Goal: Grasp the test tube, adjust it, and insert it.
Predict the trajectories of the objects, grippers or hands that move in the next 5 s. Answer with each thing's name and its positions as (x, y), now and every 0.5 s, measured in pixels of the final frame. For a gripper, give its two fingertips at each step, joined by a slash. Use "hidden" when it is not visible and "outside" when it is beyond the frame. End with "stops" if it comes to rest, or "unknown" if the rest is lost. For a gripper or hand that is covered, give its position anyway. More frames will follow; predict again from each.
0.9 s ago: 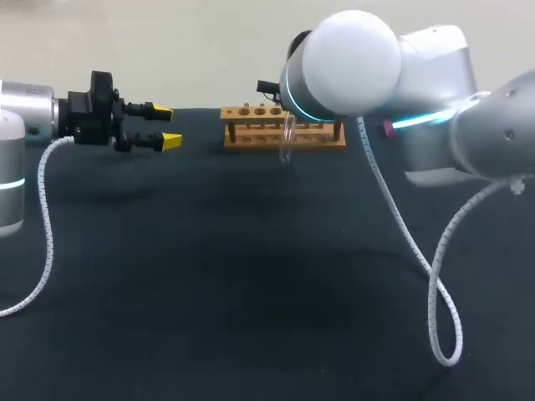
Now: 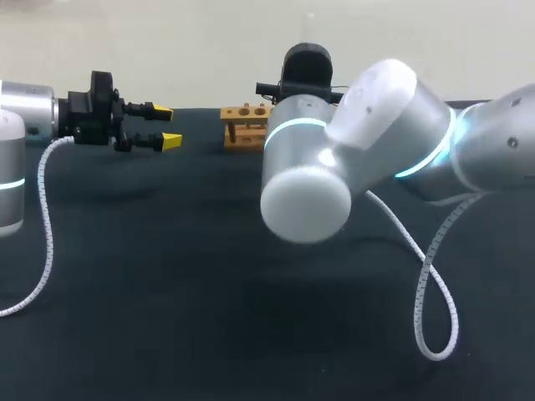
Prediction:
clear glass test tube: (303, 69) (303, 62) (310, 58) (315, 58) (315, 62) (314, 69) (312, 78) (311, 87) (310, 92) stops
robot's right gripper: (296, 69)/(308, 71) (298, 57)/(310, 57) (305, 57)/(317, 57) (307, 56)/(318, 56) (309, 59)/(320, 59) (307, 67)/(318, 67) (305, 76)/(316, 76) (305, 86)/(315, 86) (305, 89)/(316, 89) (299, 87)/(322, 88) (296, 87)/(324, 88)

